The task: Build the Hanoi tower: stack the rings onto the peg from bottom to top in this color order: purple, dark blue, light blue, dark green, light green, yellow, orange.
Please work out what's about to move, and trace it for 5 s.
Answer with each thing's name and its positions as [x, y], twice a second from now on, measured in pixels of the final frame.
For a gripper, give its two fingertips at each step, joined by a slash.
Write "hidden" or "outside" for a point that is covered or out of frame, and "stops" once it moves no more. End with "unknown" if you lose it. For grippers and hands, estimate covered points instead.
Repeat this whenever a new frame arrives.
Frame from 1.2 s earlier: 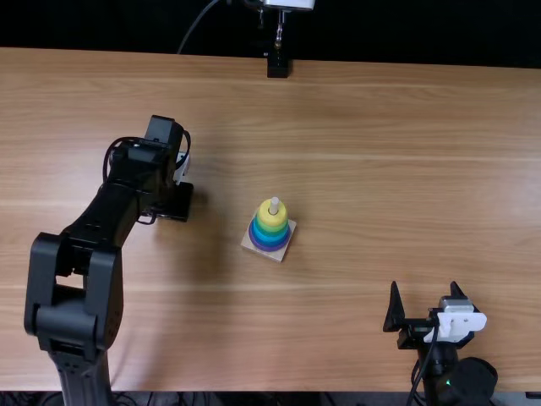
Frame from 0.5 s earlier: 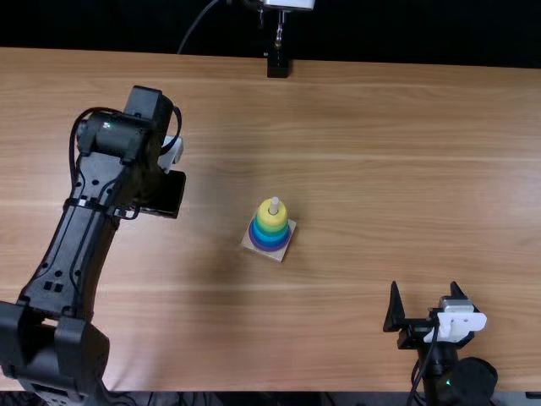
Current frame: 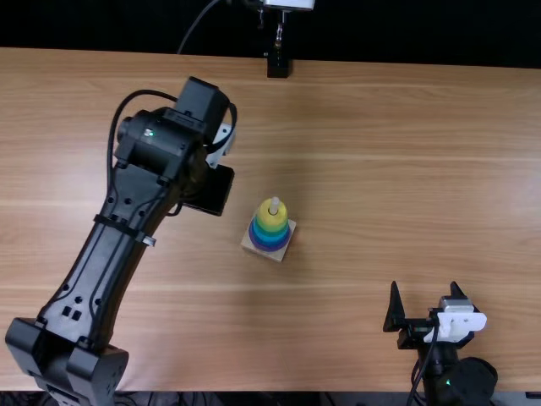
robot's left gripper: [195, 193]/[222, 200] [237, 190]/[263, 198] [254, 195]/[280, 203] [260, 199]/[285, 208] [262, 203]/[287, 212] [260, 207]/[294, 220] [259, 165]/[308, 180] [139, 129]/[201, 136] [70, 236]/[134, 235] [73, 280]/[133, 280] [75, 285]/[133, 284]

